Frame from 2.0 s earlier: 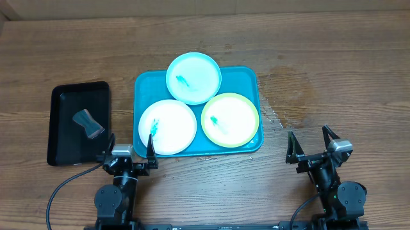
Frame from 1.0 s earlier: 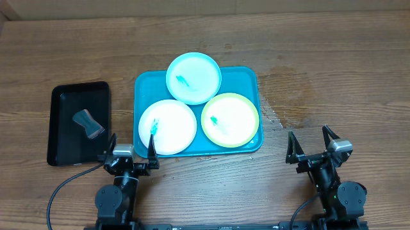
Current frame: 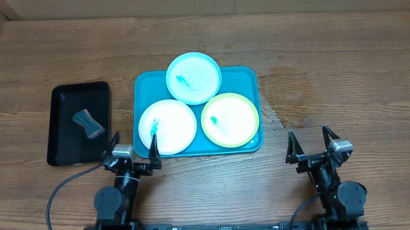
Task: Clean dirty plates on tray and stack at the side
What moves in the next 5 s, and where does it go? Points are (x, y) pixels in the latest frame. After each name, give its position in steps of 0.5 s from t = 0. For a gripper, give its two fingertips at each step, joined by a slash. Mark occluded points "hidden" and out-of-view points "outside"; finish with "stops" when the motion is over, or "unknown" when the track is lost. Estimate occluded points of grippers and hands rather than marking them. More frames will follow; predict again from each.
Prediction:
robot's left gripper: (121, 132)/(154, 134) (125, 130)/(151, 158) (76, 77)/(125, 79) (33, 100)/(67, 78) (63, 117)/(86, 95) (74, 122)/(95, 105) (82, 120)/(85, 117) (81, 134)/(96, 123) (80, 143)/(104, 125) (92, 137)/(95, 135) (84, 132)/(92, 125)

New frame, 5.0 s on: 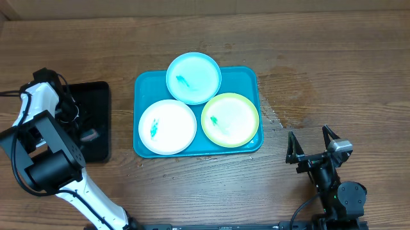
dark green sponge: (85, 127) (75, 116) (55, 90) (72, 108) (110, 116) (149, 124) (172, 129) stops
robot's left gripper: (84, 132)/(92, 125) (74, 111)/(74, 111) (63, 96)/(63, 96) (52, 92)/(52, 92) (127, 81)/(127, 81) (177, 121)/(177, 121) (162, 125)/(179, 122) (111, 102)/(141, 86) (106, 106)/(136, 89) stops
robot's right gripper: (291, 132)/(323, 126) (291, 132)/(323, 126) (291, 132)/(323, 126) (291, 132)/(323, 126) (291, 132)/(323, 126) (291, 132)/(323, 126) (291, 132)/(323, 126) (290, 131)/(322, 125) (304, 198)/(319, 151) (313, 124)/(346, 105) (227, 98)/(253, 94)

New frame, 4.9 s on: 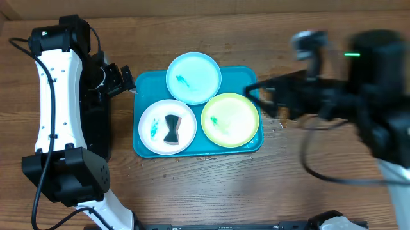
dark green sponge: (172, 129) (172, 129) (172, 129) (172, 129) (172, 129) (172, 129) (172, 129) (171, 129) (167, 128) (142, 125) (161, 107)
robot's left gripper: (106, 107)/(136, 91) (106, 107)/(136, 91) (106, 107)/(136, 91) (106, 107)/(136, 91) (111, 106)/(136, 93) (135, 112)/(146, 106) (159, 128)/(172, 123) (163, 126)/(175, 123) (165, 127)/(166, 127) (136, 122)/(136, 122) (163, 105)/(163, 104)
robot's right gripper: (244, 95)/(263, 90) (191, 110)/(209, 108) (186, 118)/(200, 116) (185, 126)/(198, 123) (189, 128)/(198, 126) (192, 128)/(196, 127) stops

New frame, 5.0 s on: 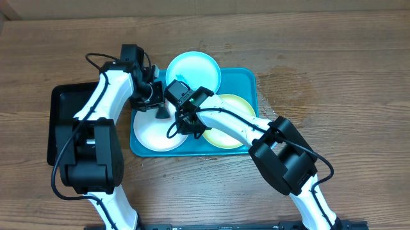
dark green sponge: (161, 107) (146, 123) (124, 104) (70, 119) (69, 121) (69, 121) (68, 121) (69, 119) (73, 116) (77, 113) (81, 110)
white plate: (162, 124) (161, 127) (162, 127) (168, 107) (164, 100) (195, 88) (247, 80) (296, 81) (297, 92) (297, 102) (297, 102)
robot's left gripper: (163, 105)/(163, 104) (141, 122)/(141, 122) (120, 96)/(121, 96) (63, 113)/(64, 113) (62, 115)/(63, 115) (62, 115)/(63, 115) (62, 114)/(62, 114) (61, 113)/(62, 113) (62, 113)/(62, 113) (72, 106)/(72, 105) (75, 104)/(76, 104)
robot's right gripper: (189, 128)/(193, 128) (189, 128)/(193, 128) (190, 124)/(191, 124) (193, 92)/(193, 92) (181, 87)/(181, 87) (196, 96)/(196, 96) (295, 76)/(295, 76) (329, 94)/(329, 94) (314, 96)/(342, 105) (241, 63)/(266, 61) (200, 69)/(223, 63)

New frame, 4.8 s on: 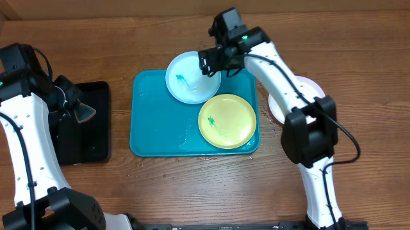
dark green sponge: (81, 111) (80, 110) (81, 109) (98, 105) (122, 102) (144, 110) (155, 116) (150, 116) (149, 124) (109, 111) (81, 111)
light blue plate: (193, 77) (189, 80) (170, 99) (162, 109) (162, 112) (161, 115) (160, 118) (160, 118) (160, 118) (166, 107) (165, 97)
robot's left gripper: (75, 104)/(76, 104) (75, 103)/(75, 103) (75, 102)/(75, 102) (85, 102)/(85, 102) (132, 99)/(132, 99) (170, 108)/(170, 107) (146, 120)/(146, 120) (154, 105)/(154, 105) (146, 129)/(146, 129) (107, 103)/(107, 103) (62, 115)/(62, 115)
robot's right gripper: (202, 68)/(227, 62) (206, 71)/(218, 68) (194, 94)/(195, 94) (180, 99)/(188, 95) (189, 110)/(189, 110) (188, 112)/(188, 112) (188, 112)/(188, 112) (187, 112)/(187, 112) (188, 112)/(188, 112) (193, 107)/(193, 107) (197, 77)/(197, 77)

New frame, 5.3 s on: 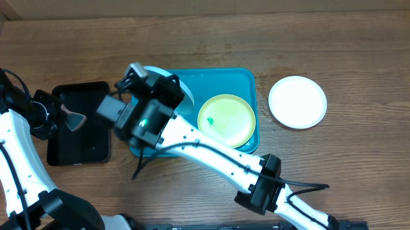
dark green sponge: (72, 118) (72, 117) (72, 116) (74, 113) (80, 109) (88, 105) (90, 103) (90, 103) (106, 95) (171, 104) (187, 118)
light blue plate: (161, 94) (183, 84) (236, 77) (288, 83) (310, 99) (297, 102) stops
yellow-green plate: (226, 121) (226, 121) (226, 121) (226, 121) (226, 121) (226, 121) (225, 122) (221, 124) (201, 121) (188, 121) (188, 120)
robot's left gripper: (65, 114)/(65, 114) (65, 113)/(65, 113) (64, 113)/(65, 112) (65, 111)/(65, 111) (76, 104)/(76, 104) (82, 100)/(82, 100) (83, 100)/(83, 100) (83, 100)/(83, 100) (104, 91)/(105, 91) (171, 101)/(171, 101) (187, 116)/(187, 116)
robot's right gripper: (182, 78)/(182, 78) (197, 79)/(197, 79) (263, 62)/(263, 62) (323, 77)/(323, 77) (333, 109)/(338, 111) (287, 105)/(303, 110) (240, 112)/(258, 106) (241, 124)/(252, 120) (226, 118)/(226, 118) (215, 120)/(215, 120) (215, 120)/(215, 120)

